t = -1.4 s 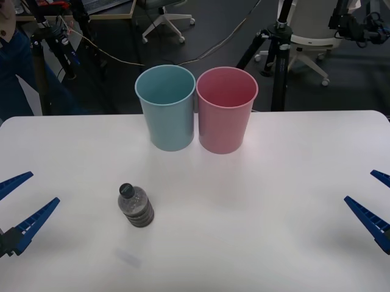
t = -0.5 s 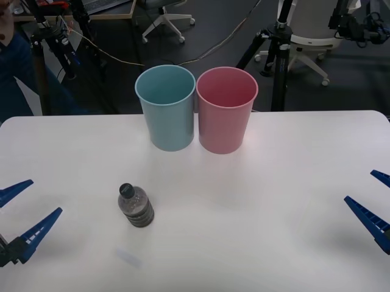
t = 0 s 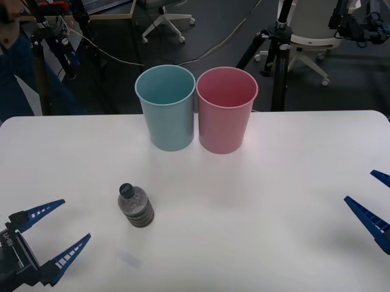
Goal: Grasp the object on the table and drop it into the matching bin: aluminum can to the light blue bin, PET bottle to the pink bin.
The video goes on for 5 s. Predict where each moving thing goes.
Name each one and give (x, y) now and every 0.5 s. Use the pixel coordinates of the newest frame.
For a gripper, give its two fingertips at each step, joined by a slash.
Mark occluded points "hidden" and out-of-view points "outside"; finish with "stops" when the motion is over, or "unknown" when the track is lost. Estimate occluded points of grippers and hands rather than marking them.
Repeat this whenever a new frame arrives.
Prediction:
PET bottle with dark liquid: (136, 206) (136, 206) (136, 206) (136, 206) (136, 206) (136, 205) (135, 204) (132, 203) (126, 202) (119, 190) (127, 155)
robot's left gripper: (86, 234)/(62, 203) (111, 252)/(90, 218) (117, 240)/(97, 208) (131, 228)/(110, 199) (148, 219)/(128, 191) (158, 214)/(138, 186) (151, 203)/(145, 195) (147, 202)/(142, 195) (141, 207)/(135, 200) (137, 189)/(131, 181) (147, 157)/(141, 148)

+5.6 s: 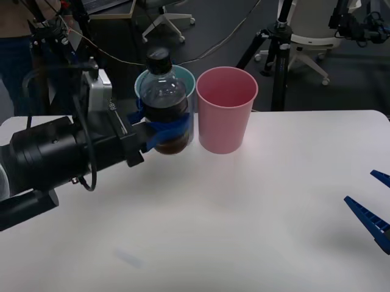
PET bottle with dark liquid: (165, 104) (188, 63) (211, 37) (222, 33) (230, 31) (238, 37) (240, 41) (227, 108) hidden hidden hidden
robot's left gripper: (187, 111)/(180, 102) (211, 73)/(203, 66) (229, 39)/(221, 34) (245, 32)/(236, 28) (246, 32)/(237, 29) (252, 43)/(243, 39) (253, 44)/(242, 40) (265, 46)/(229, 31) (266, 46)/(229, 30) (264, 48)/(229, 29) (249, 60)/(216, 35)

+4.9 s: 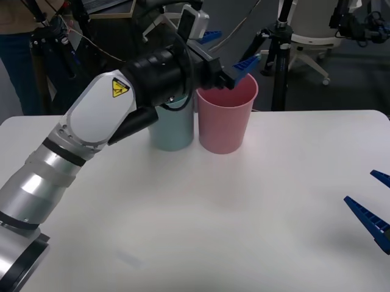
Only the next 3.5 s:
robot's left gripper: (255, 58)/(222, 34) (224, 64)/(194, 37) (178, 78)/(152, 48) (153, 112)/(131, 80) (137, 140)/(118, 105) (118, 170)/(98, 137) (96, 202)/(73, 172) (77, 212)/(53, 184)

